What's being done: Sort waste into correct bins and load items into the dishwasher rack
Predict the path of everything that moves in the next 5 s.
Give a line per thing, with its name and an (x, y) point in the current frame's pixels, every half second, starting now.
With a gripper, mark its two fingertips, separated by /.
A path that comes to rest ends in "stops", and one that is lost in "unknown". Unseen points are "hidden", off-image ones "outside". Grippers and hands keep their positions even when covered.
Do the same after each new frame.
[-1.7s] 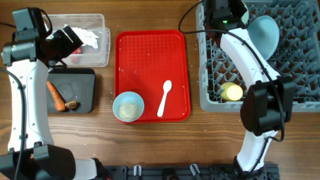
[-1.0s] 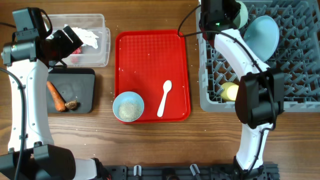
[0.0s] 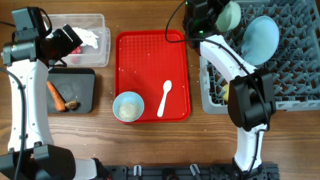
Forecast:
pale green bowl: (229, 17) (231, 15) (233, 13) (231, 13) (228, 14) (227, 10) (227, 12) (226, 14) (232, 9) hidden hidden
robot's left gripper: (57, 56)/(78, 39) (57, 57)/(78, 40) (57, 57)/(78, 40) (57, 57)/(78, 40) (58, 58)/(79, 41) (58, 61)/(80, 44) stops
robot's right gripper: (222, 3)/outside (214, 19)/outside (204, 2)/outside (221, 6)/(249, 11) (225, 6)/(242, 19) (224, 18)/(237, 31) (231, 22)/(236, 27) (238, 22)/(238, 23) (251, 12)/(251, 12) (242, 9)/(242, 9) (241, 4)/(241, 4)

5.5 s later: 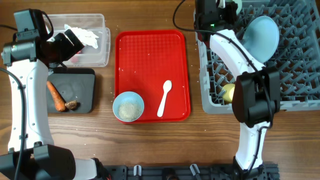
pale green bowl: (231, 6) (224, 11) (216, 20) (212, 24) stops
light blue bowl: (129, 107) (129, 107) (129, 107) (129, 107) (129, 107) (129, 107) hidden hidden (124, 95) (97, 82) (79, 78)
white rice: (129, 111) (129, 111) (129, 111) (129, 111) (129, 111) (129, 111) hidden hidden (124, 99) (95, 88) (76, 87)
robot's left gripper: (59, 61)/(80, 44) (59, 61)/(80, 44) (59, 61)/(80, 44) (59, 62)/(80, 45) (81, 72)/(106, 63) (136, 92)/(157, 93) (142, 111)/(157, 113) (144, 111)/(146, 111) (144, 94)/(144, 94) (101, 73)/(101, 73) (78, 69)/(78, 69)
robot's right gripper: (236, 6)/(236, 6) (231, 9)/(232, 8) (203, 24)/(222, 13) (186, 25)/(205, 11) (162, 65)/(178, 55) (192, 47)/(208, 46) (193, 46)/(205, 45) (197, 40)/(209, 38) (198, 39)/(211, 38) (199, 40)/(211, 38) (199, 42)/(211, 41)

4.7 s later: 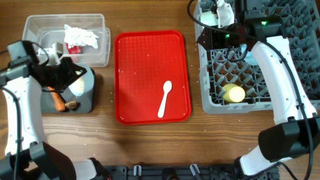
light blue bowl: (81, 80) (78, 77) (75, 74) (71, 71) (74, 71) (76, 71) (122, 67) (136, 78) hidden hidden (137, 80)
robot's left gripper: (86, 70)/(86, 70) (74, 70)/(74, 70) (67, 69)/(67, 69) (62, 65)/(62, 65) (56, 67)/(56, 67) (66, 65)/(66, 65) (141, 67)/(141, 67) (149, 79)/(149, 79) (146, 77)/(152, 77) (114, 56)/(122, 54) (73, 62)/(89, 50)
robot's right gripper: (199, 40)/(211, 39) (199, 43)/(212, 42) (199, 46)/(212, 45) (199, 48)/(212, 47) (199, 48)/(212, 47) (199, 47)/(212, 46) (199, 45)/(212, 44) (199, 46)/(213, 45) (198, 48)/(213, 46) (187, 42)/(202, 40) (145, 75)/(157, 69)

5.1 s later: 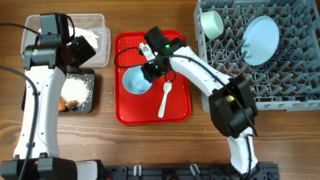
light blue bowl: (137, 80) (145, 82) (186, 40) (243, 26) (237, 35) (235, 42) (234, 47) (233, 52) (224, 62) (218, 70) (218, 72)
robot's right gripper: (146, 78)/(157, 71) (156, 77)/(156, 77) (210, 32)/(210, 32) (257, 26)/(257, 26) (242, 30)/(243, 30) (244, 37)/(244, 37) (246, 46)/(246, 46) (234, 51)/(238, 48) (212, 63)/(228, 47) (192, 60)/(212, 45) (150, 78)/(166, 69)

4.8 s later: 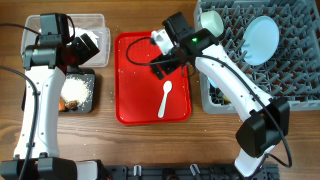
white plastic spoon: (165, 98) (165, 98) (166, 99) (169, 99) (171, 97) (173, 94) (174, 92) (174, 92) (174, 92) (176, 88) (180, 82)
robot's right gripper: (152, 72)/(170, 57) (158, 95)/(170, 91) (165, 103)/(176, 99) (167, 93)/(174, 91) (171, 89)/(172, 88) (171, 88)/(173, 88) (171, 81)/(176, 80) (168, 87)/(180, 82) (166, 83)/(176, 80) (169, 82)/(173, 80) (169, 79)/(174, 77)

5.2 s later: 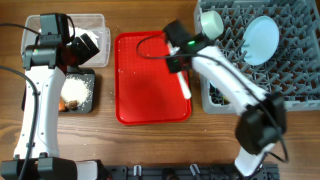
white plastic spoon: (181, 79) (232, 61) (237, 63) stops
robot's left gripper: (70, 64)/(92, 48) (70, 64)/(92, 48) (70, 64)/(92, 48) (70, 64)/(92, 48) (70, 64)/(92, 48) (70, 64)/(93, 48) (70, 64)/(93, 48) (70, 64)/(93, 48) (64, 54)/(88, 38) (76, 92)/(100, 86) (81, 97)/(104, 94)
robot's right gripper: (175, 65)/(181, 63) (240, 44)/(248, 45) (235, 31)/(252, 28) (269, 4)/outside (272, 22)/(318, 18) (230, 84)/(261, 79) (221, 95)/(249, 88) stops

